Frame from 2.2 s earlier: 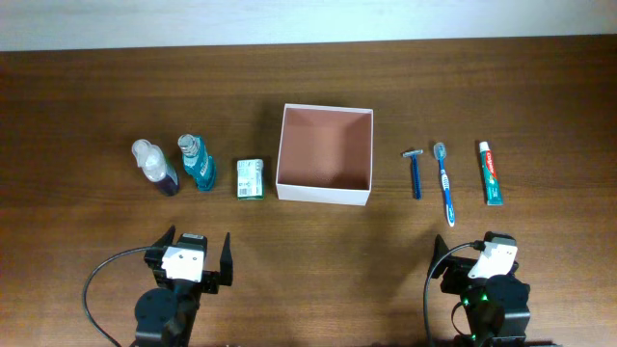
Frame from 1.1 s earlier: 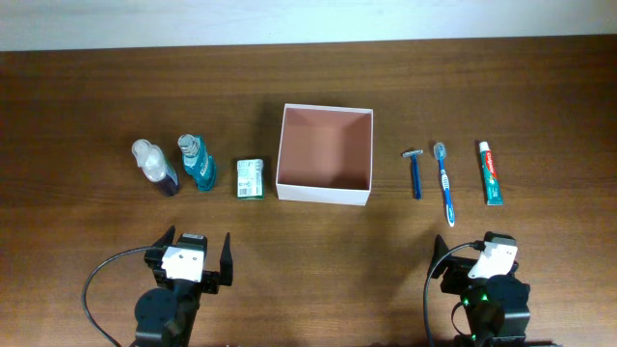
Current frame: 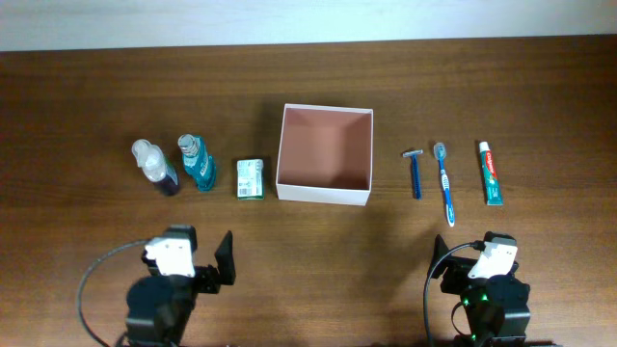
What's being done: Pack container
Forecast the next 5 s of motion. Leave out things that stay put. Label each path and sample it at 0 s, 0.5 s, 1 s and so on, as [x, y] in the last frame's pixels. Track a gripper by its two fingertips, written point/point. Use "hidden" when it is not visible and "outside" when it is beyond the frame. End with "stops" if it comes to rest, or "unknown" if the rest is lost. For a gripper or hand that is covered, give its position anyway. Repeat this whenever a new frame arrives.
clear pump bottle with purple liquid: [156, 168] [156, 168] [156, 168] [156, 168] [156, 168] [145, 170] [136, 149] hidden [307, 143] [303, 140] [301, 138]
robot's left gripper: [178, 231]/[227, 232] [159, 170]/[217, 173] [101, 161]/[159, 146] [114, 167]/[162, 153] [127, 170]/[167, 158] [138, 174]/[155, 170] [111, 142]/[134, 137] [224, 109]/[248, 114] [299, 133]/[317, 140] [290, 134]/[314, 141] [273, 124]/[321, 136]

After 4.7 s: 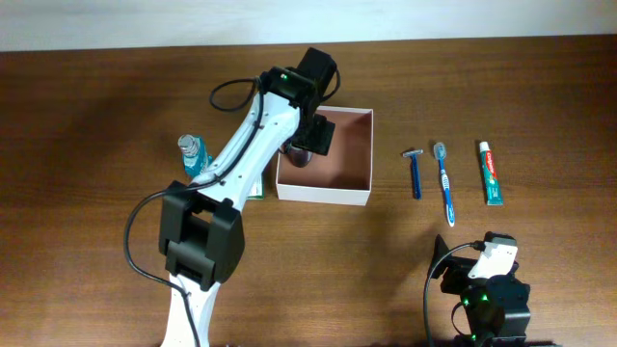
teal mouthwash bottle: [198, 163] [198, 163] [198, 163] [198, 163] [198, 163] [201, 158] [250, 143] hidden [355, 145] [357, 142] [359, 140]
robot's left gripper: [276, 134]/[318, 145] [259, 112]/[310, 123] [168, 119]/[223, 121] [174, 155]/[216, 154] [188, 160]/[209, 159] [187, 163]/[204, 162] [238, 132]/[257, 135] [322, 130]/[339, 135] [341, 133]/[357, 138] [335, 120]/[379, 136] [279, 127]/[330, 143]

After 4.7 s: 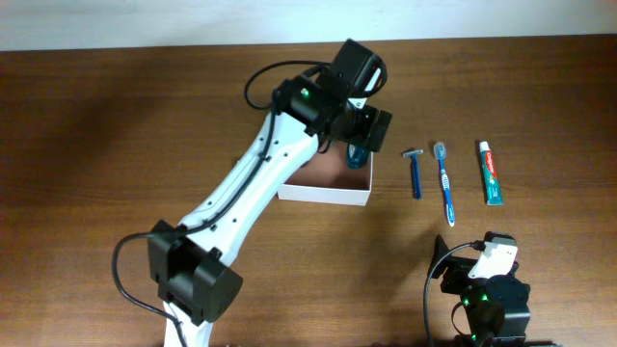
green and white soap box: hidden hidden [249, 180] [246, 183] [243, 185] [254, 141] [331, 147] stops
robot's left gripper: [331, 116]/[378, 132] [227, 127]/[279, 136] [226, 166]/[269, 164] [236, 187]/[267, 185] [236, 190]/[251, 189] [247, 146]/[268, 146] [314, 148]/[334, 152] [313, 152]/[349, 159] [286, 140]/[337, 150] [153, 148]/[222, 147] [93, 177]/[171, 166]
robot's right gripper: [439, 237]/[486, 244] [439, 237]/[486, 244] [439, 237]/[486, 244] [439, 237]/[486, 244] [439, 237]/[486, 244] [439, 237]/[486, 244] [439, 237]/[486, 244] [439, 237]/[486, 244] [439, 237]/[486, 244] [439, 237]/[486, 244] [416, 236]/[456, 238]

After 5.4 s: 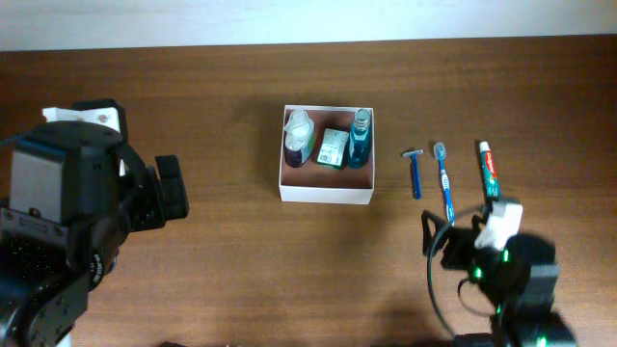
blue razor: [415, 173] [415, 173] [415, 173] [416, 172] [416, 168] [385, 174] [354, 181] [330, 186] stops
blue and white toothbrush: [445, 184] [445, 184] [445, 184] [445, 184] [445, 184] [445, 184] [445, 184] [445, 184] [445, 184] [443, 184] [435, 174]
robot's right gripper: [425, 212]/[469, 216] [412, 162]/[454, 170] [396, 174]/[423, 177] [415, 179]/[415, 179] [413, 157]/[414, 157] [341, 160]/[341, 160] [334, 179]/[343, 161] [387, 143]/[407, 135] [428, 164]/[454, 167] [428, 180]/[443, 181] [438, 186]/[438, 186]

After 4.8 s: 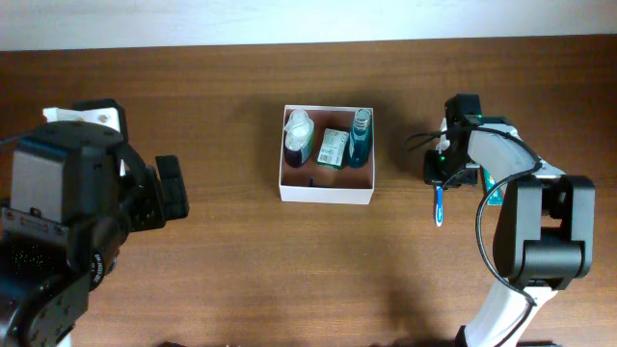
blue and white toothbrush: [440, 184] [428, 160] [337, 172] [325, 179] stops
Colgate toothpaste tube: [490, 174] [490, 174] [490, 174] [490, 174] hidden hidden hidden [490, 174] [484, 186] [409, 139] [366, 160]
robot's right gripper: [438, 182]/[438, 182] [430, 161]/[430, 161] [333, 167]/[333, 167] [329, 170]/[334, 154] [393, 149]/[417, 138] [479, 163]/[508, 171] [479, 174]/[504, 181] [483, 174]/[495, 178] [480, 186]/[480, 186] [398, 141]/[399, 141] [336, 163]/[339, 154]

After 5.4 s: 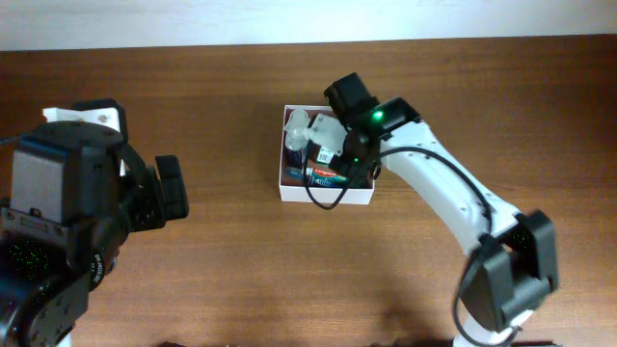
robot's left gripper: [94, 178]/[172, 167] [94, 178]/[172, 167] [94, 178]/[172, 167] [94, 178]/[172, 167] [94, 178]/[172, 167] [94, 178]/[172, 167] [94, 178]/[172, 167] [94, 178]/[172, 167] [74, 167]/[151, 148] [108, 194]/[162, 171] [139, 259]/[184, 237]
robot's right gripper: [344, 167]/[354, 148] [410, 139]/[462, 124] [412, 149]/[465, 138] [468, 123]/[534, 118] [470, 205]/[529, 209] [446, 235]/[497, 236] [434, 241]/[482, 240] stops

